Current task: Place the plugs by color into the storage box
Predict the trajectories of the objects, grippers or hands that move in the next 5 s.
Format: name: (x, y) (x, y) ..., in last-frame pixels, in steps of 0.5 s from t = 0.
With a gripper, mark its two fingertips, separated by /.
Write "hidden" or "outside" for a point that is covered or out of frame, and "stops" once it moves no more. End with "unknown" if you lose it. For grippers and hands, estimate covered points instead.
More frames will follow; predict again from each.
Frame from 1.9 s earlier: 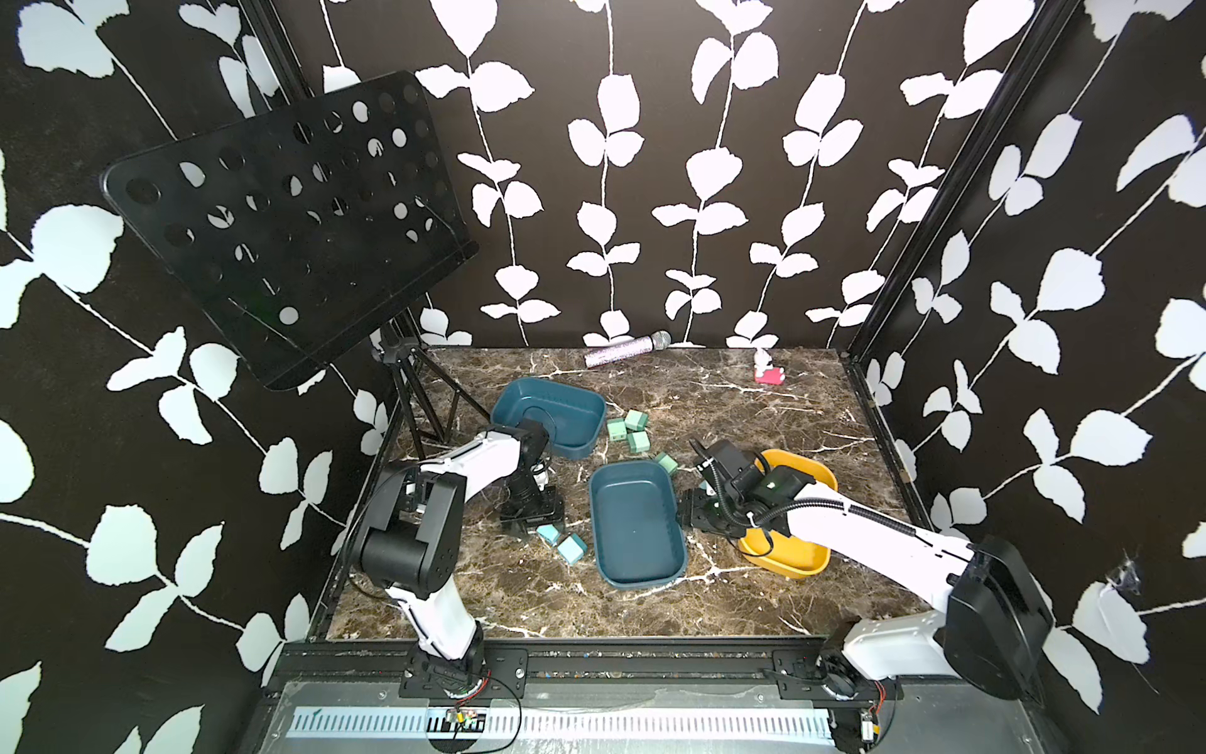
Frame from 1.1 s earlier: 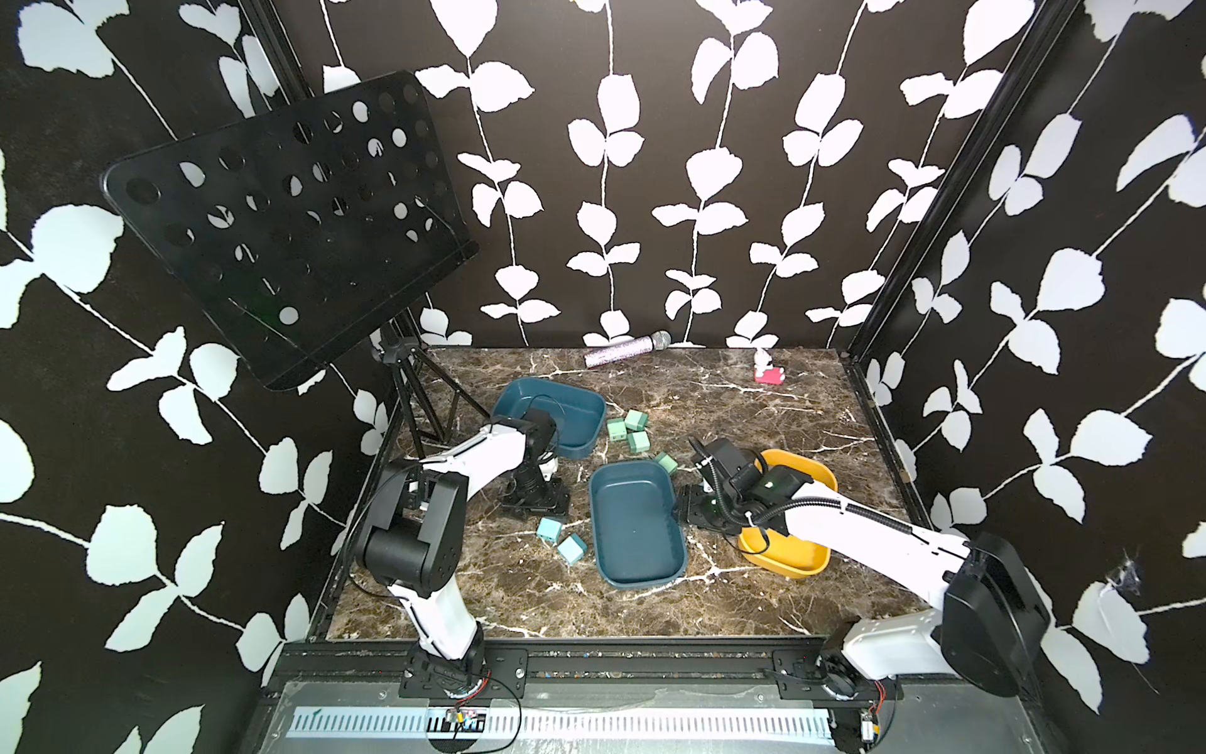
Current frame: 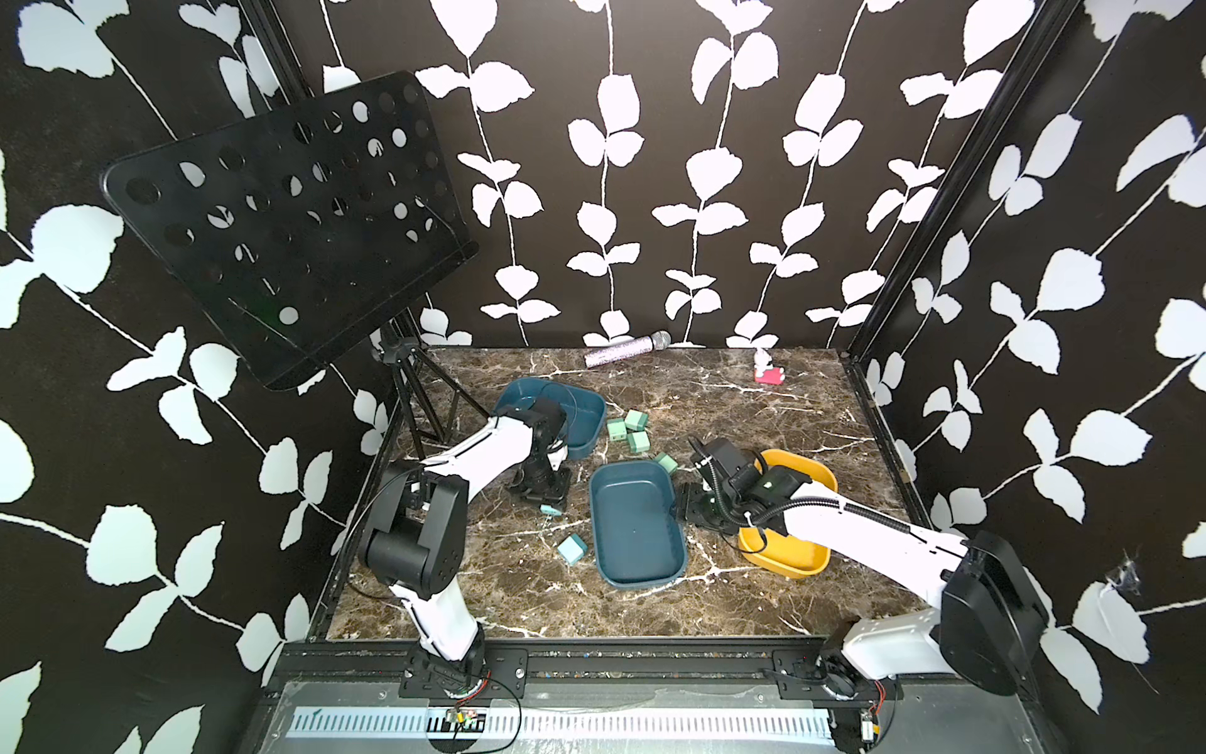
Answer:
light blue plug: (550, 505) (599, 471) (624, 501) stops
light blue plug: (571, 549) (571, 549) (571, 549) (571, 549) (571, 549) (571, 550) (570, 550) (561, 547) (556, 544) (556, 535) (579, 482)
robot's left gripper: (544, 508)/(562, 510) (594, 471)/(612, 473) (622, 503)/(639, 508) (612, 508)/(642, 515) (591, 454)/(626, 460) (533, 534)/(571, 545) (547, 557)/(585, 570) (534, 547)/(573, 552) (538, 543)/(571, 544) (549, 541)/(566, 542) (569, 469)/(586, 470)

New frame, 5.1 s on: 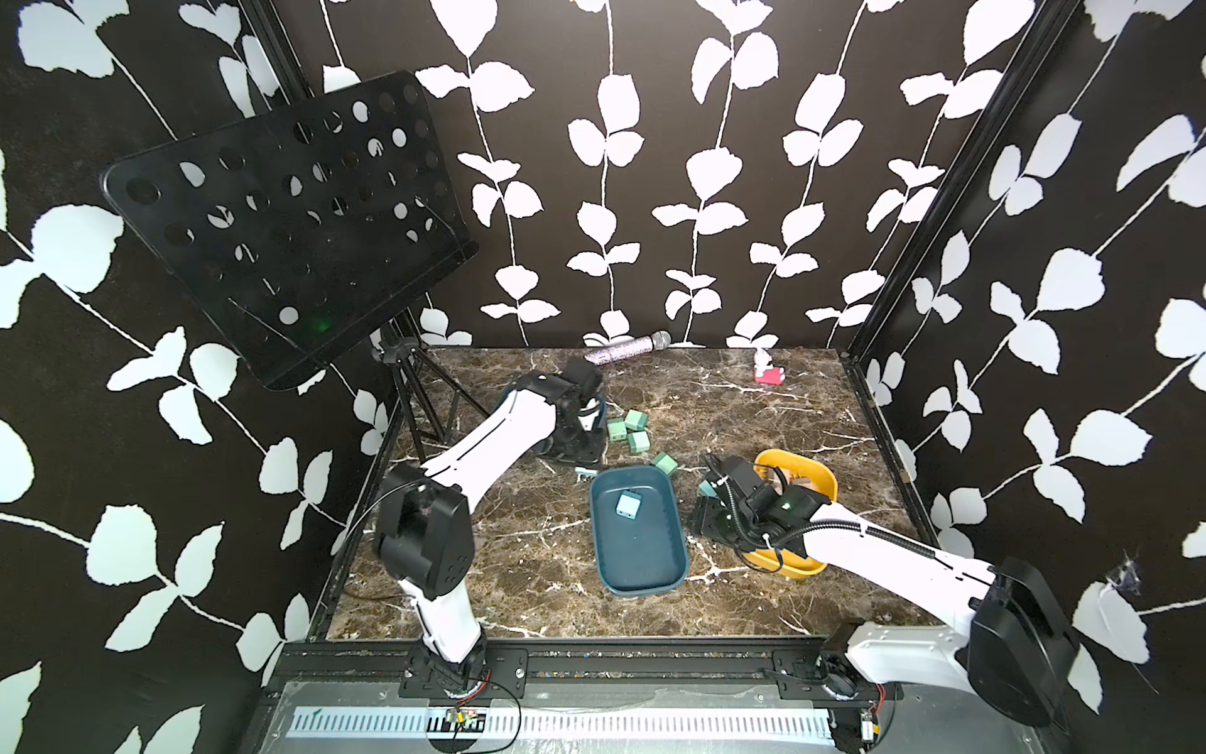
light blue plug: (586, 467) (644, 498) (644, 505) (644, 507) (646, 505) (646, 505) (646, 505) (646, 505) (646, 505) hidden hidden
robot's left gripper: (579, 465)/(596, 467) (637, 493)/(653, 497) (639, 504)/(656, 508) (629, 504)/(658, 513) (614, 470)/(649, 478) (562, 482)/(598, 487) (555, 488)/(591, 492) (554, 494)/(589, 498) (556, 499)/(591, 502) (549, 494)/(584, 495) (522, 498)/(558, 495)
robot's right gripper: (689, 521)/(716, 532) (704, 527)/(731, 540) (710, 528)/(737, 542) (699, 520)/(727, 532) (695, 483)/(723, 495) (688, 465)/(715, 477) (693, 481)/(719, 496) (689, 481)/(711, 494) (693, 489)/(708, 495) (646, 491)/(664, 492) (627, 542)/(645, 540)

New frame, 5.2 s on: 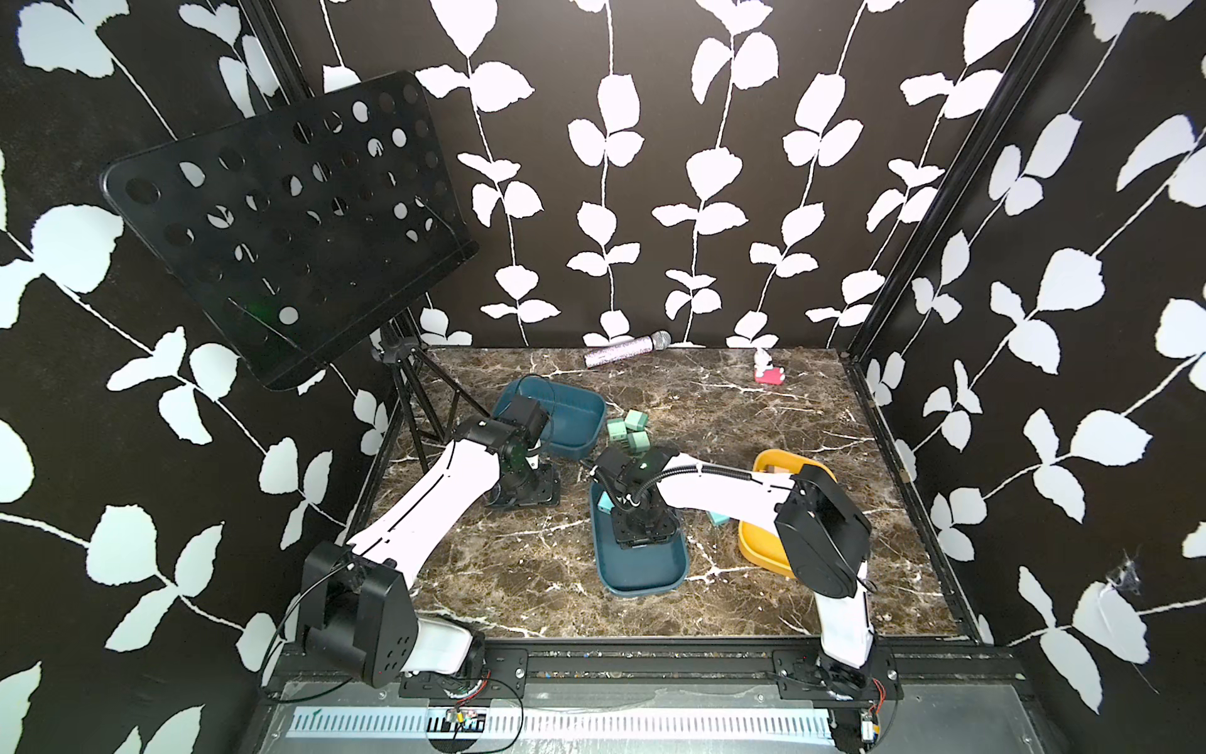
light blue plug: (720, 511) (720, 511) hidden hidden hidden (714, 513) (707, 510) (647, 506) (621, 523) (612, 541) (612, 540)
robot's right gripper: (626, 546)/(644, 544) (626, 535)/(653, 535) (695, 503)/(724, 523) (701, 507)/(729, 529) (707, 503)/(734, 525) (695, 494)/(719, 509) (696, 506)/(713, 512) (634, 483)/(653, 485) (598, 529)/(616, 529) (601, 540)/(619, 540) (597, 529)/(623, 530)

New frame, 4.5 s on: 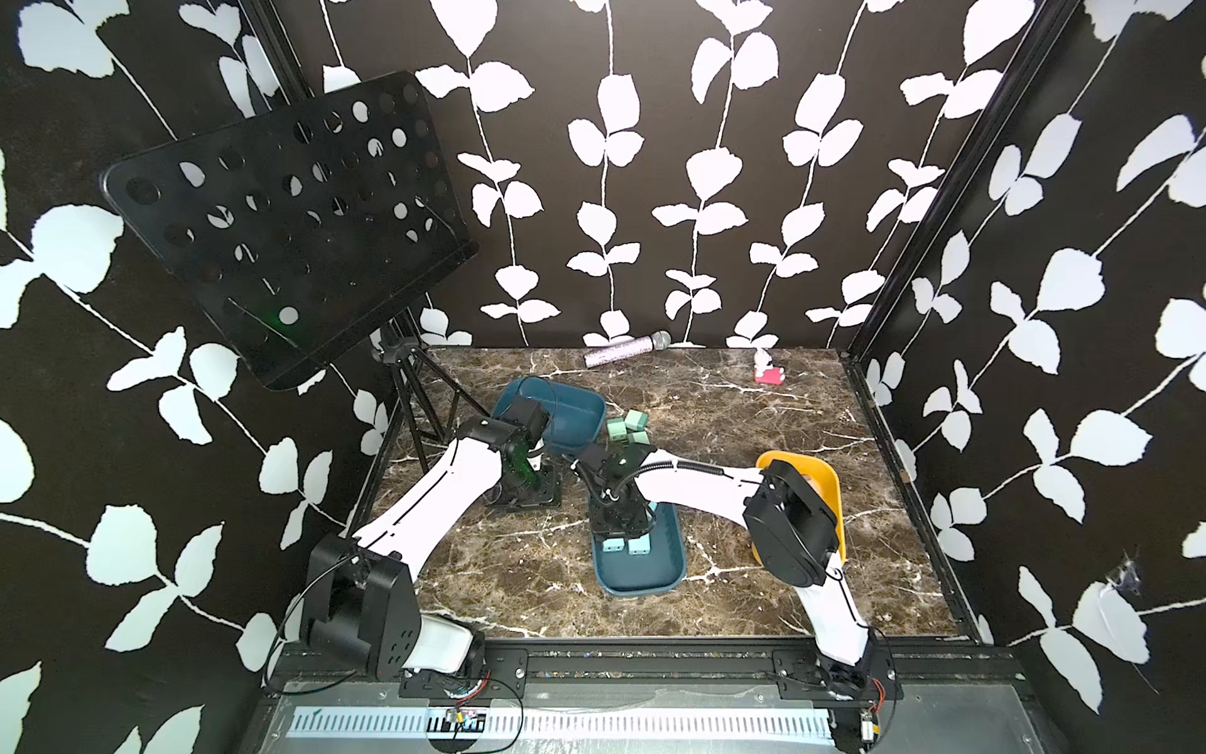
light blue plug: hidden hidden (607, 501) (566, 498) (526, 494) (497, 492) (480, 490) stops
light blue plug: (646, 505) (645, 506) (643, 507) (601, 505) (559, 502) (529, 501) (511, 500) stops
light blue plug: (639, 541) (640, 540) (642, 539) (602, 537) (560, 535) (529, 534) (511, 533) stops
light blue plug: (612, 541) (612, 540) (611, 539) (566, 536) (520, 533) (488, 531) (469, 530) stops
teal storage box: (637, 530) (636, 530) (635, 530) (583, 526) (534, 523) (504, 521) (486, 520) stops
teal storage box: (548, 417) (548, 417) (548, 417) (548, 417) (548, 417) (548, 417) (548, 417) (550, 418) (561, 422) (577, 427) (588, 436)
robot's left gripper: (523, 508)/(557, 505) (523, 509)/(557, 505) (527, 505)/(562, 501) (527, 503)/(562, 499) (498, 477)/(534, 470) (493, 480)/(530, 472) (535, 456)/(565, 438) (549, 453)/(573, 434) (551, 456)/(561, 450) (552, 458)/(555, 456) (552, 463)/(555, 462)
robot's right gripper: (601, 540)/(618, 540) (597, 532)/(623, 533) (671, 493)/(697, 504) (639, 521)/(651, 526) (524, 518)/(539, 523) (531, 499)/(556, 513) (627, 452)/(648, 471) (650, 482)/(672, 502) (656, 494)/(679, 514) stops

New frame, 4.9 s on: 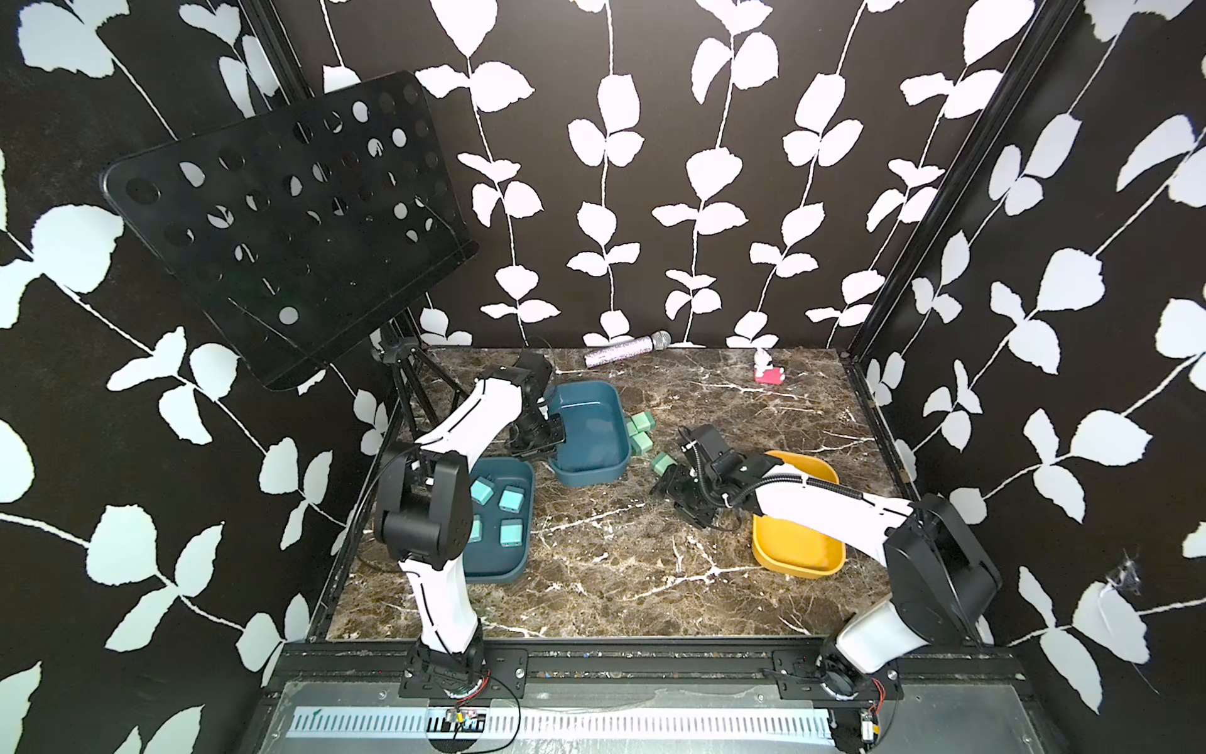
teal storage box: (588, 432) (590, 466) (591, 501) (592, 513) (592, 513) (592, 513) (593, 513) (596, 513) (599, 516) (597, 530) (597, 530)
robot's left gripper: (553, 459)/(556, 458) (554, 511)/(558, 510) (549, 543)/(555, 542) (539, 540)/(559, 537) (529, 504)/(553, 498) (521, 513)/(553, 503) (530, 505)/(562, 496) (547, 506)/(569, 503) (557, 510)/(562, 510) (551, 528)/(567, 529) (550, 503)/(577, 505)
robot's right gripper: (651, 494)/(674, 514) (659, 487)/(682, 507) (663, 487)/(686, 508) (650, 452)/(677, 465) (651, 453)/(680, 456) (650, 468)/(677, 469) (647, 491)/(671, 490) (659, 491)/(688, 491) (655, 456)/(683, 455) (646, 465)/(673, 462) (651, 478)/(674, 475)

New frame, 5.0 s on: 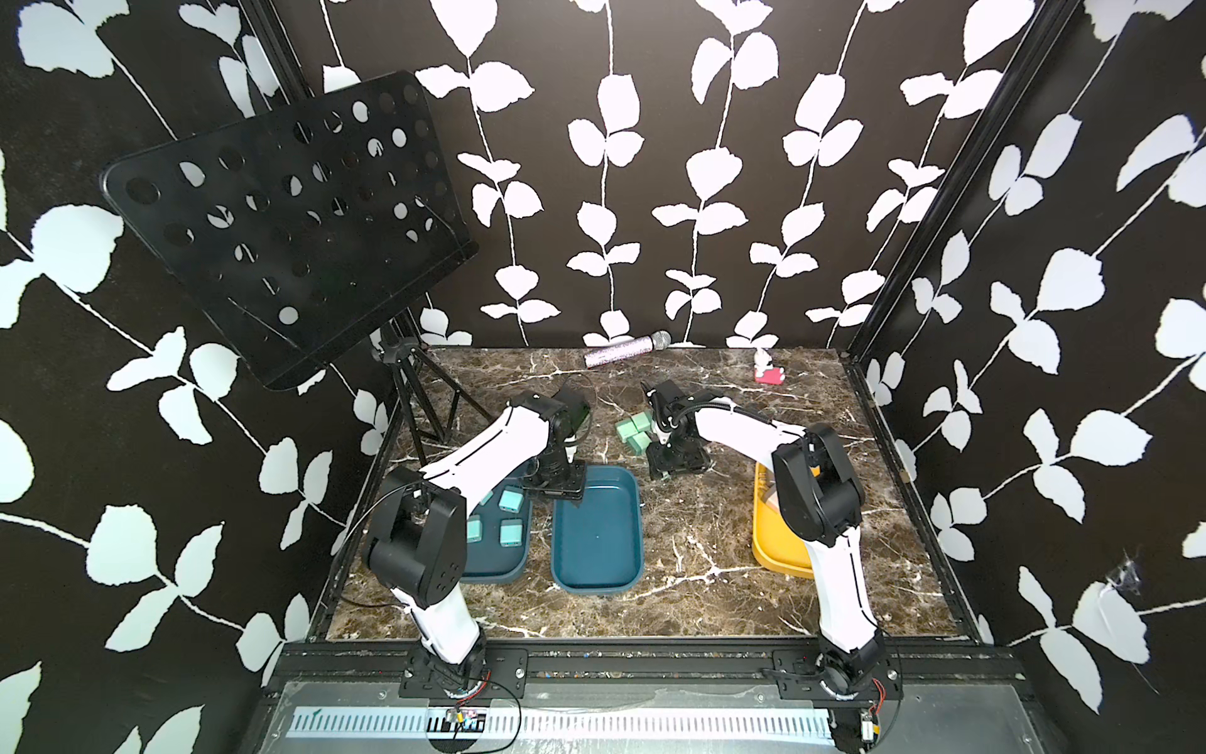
green plug: (661, 467) (659, 467) (658, 467) hidden hidden hidden hidden (580, 505) stops
robot's left gripper: (550, 503)/(577, 505) (544, 499)/(570, 500) (542, 504)/(569, 505) (540, 504)/(566, 504) (511, 493)/(537, 490) stops
robot's right gripper: (651, 478)/(674, 475) (645, 468)/(667, 465) (648, 476)/(669, 474) (651, 475)/(666, 474) (588, 481)/(604, 479) (574, 508)/(590, 507) (573, 511)/(589, 510) (570, 509)/(594, 507) (631, 419)/(656, 425) (632, 432)/(656, 437) (631, 429)/(653, 433)

